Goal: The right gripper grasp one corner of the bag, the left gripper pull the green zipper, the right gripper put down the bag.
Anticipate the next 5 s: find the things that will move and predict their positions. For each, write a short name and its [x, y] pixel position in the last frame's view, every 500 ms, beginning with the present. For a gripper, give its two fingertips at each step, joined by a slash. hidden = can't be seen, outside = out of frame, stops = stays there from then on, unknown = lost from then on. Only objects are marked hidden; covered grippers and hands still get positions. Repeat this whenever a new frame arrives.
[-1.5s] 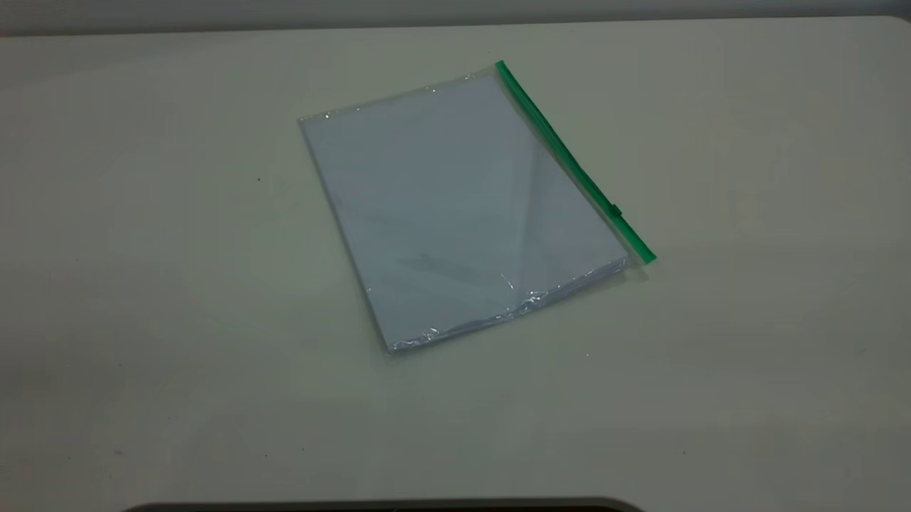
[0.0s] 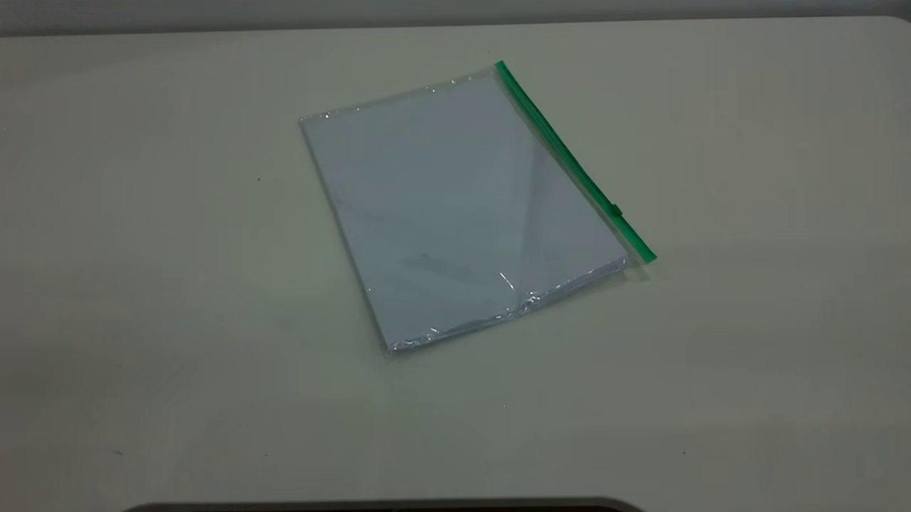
clear document bag with green zipper: [464, 203] [464, 203] [464, 203] [464, 203] [464, 203] [464, 203] [464, 203] [463, 202] [458, 198] [454, 193] [460, 149]
robot's right gripper: outside outside outside [847, 45]/[910, 55] [667, 187]/[716, 199] [606, 228]/[647, 244] [638, 248]/[677, 266] [612, 245]/[647, 266] [585, 254]/[613, 269] [588, 226]/[590, 227] [596, 123]/[598, 123]

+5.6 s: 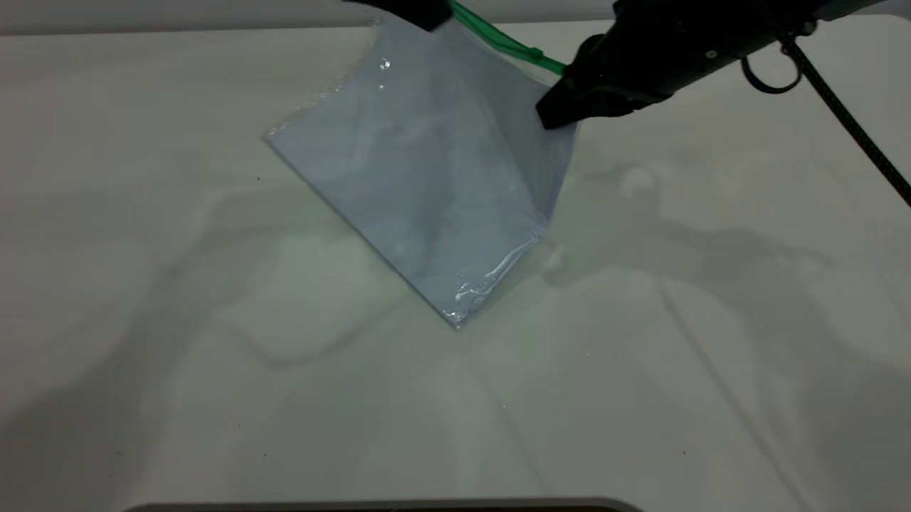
clear document bag with green zipper: [434, 148] [426, 142] [426, 141] [426, 141] [426, 142] [427, 143] [431, 144] [439, 147] [439, 155] [456, 170] [480, 169]
robot's left gripper: outside/[446, 19] outside/[493, 44] outside/[509, 53] outside/[534, 49] [540, 23]/[537, 66] [542, 36]/[540, 53] [533, 33]/[533, 38] [496, 19]/[496, 24] [442, 31]/[442, 36] [360, 51]/[360, 55] [295, 67]/[295, 71]
robot's right gripper: [547, 112]/[549, 111] [542, 92]/[544, 91] [538, 90]/[540, 90] [536, 90]/[538, 89] [535, 90]/[537, 89] [537, 89]/[539, 89] [539, 85]/[541, 84] [551, 65]/[553, 65] [559, 70]/[561, 69] [597, 65]/[599, 65] [618, 63]/[620, 62]

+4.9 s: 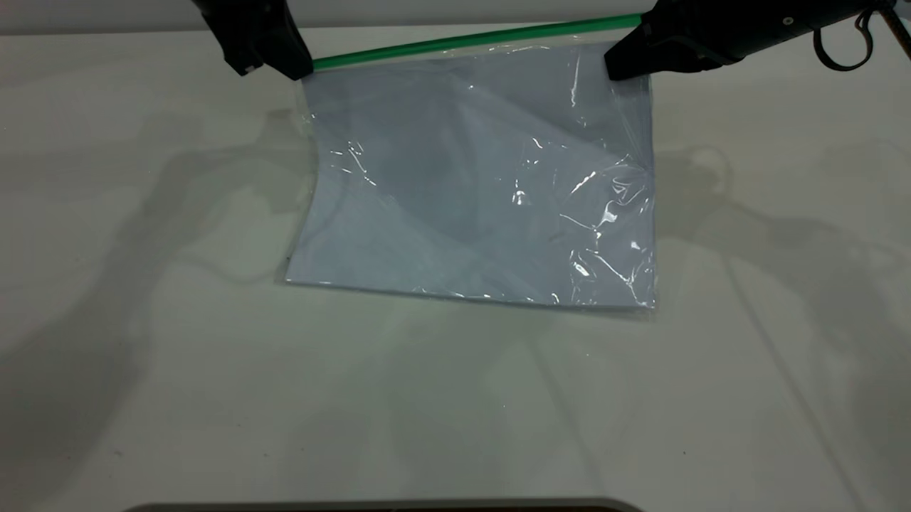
clear document bag with green zipper: [480, 169] [483, 172] [488, 200] [492, 220] stops
robot's left gripper: [299, 65]/[300, 69] [286, 68]/[288, 76] [258, 7]/[281, 38] outside outside outside outside outside outside outside outside
robot's right gripper: [618, 63]/[620, 63] [621, 64]/[633, 63] [658, 47]/[712, 44] outside outside outside outside outside outside outside outside

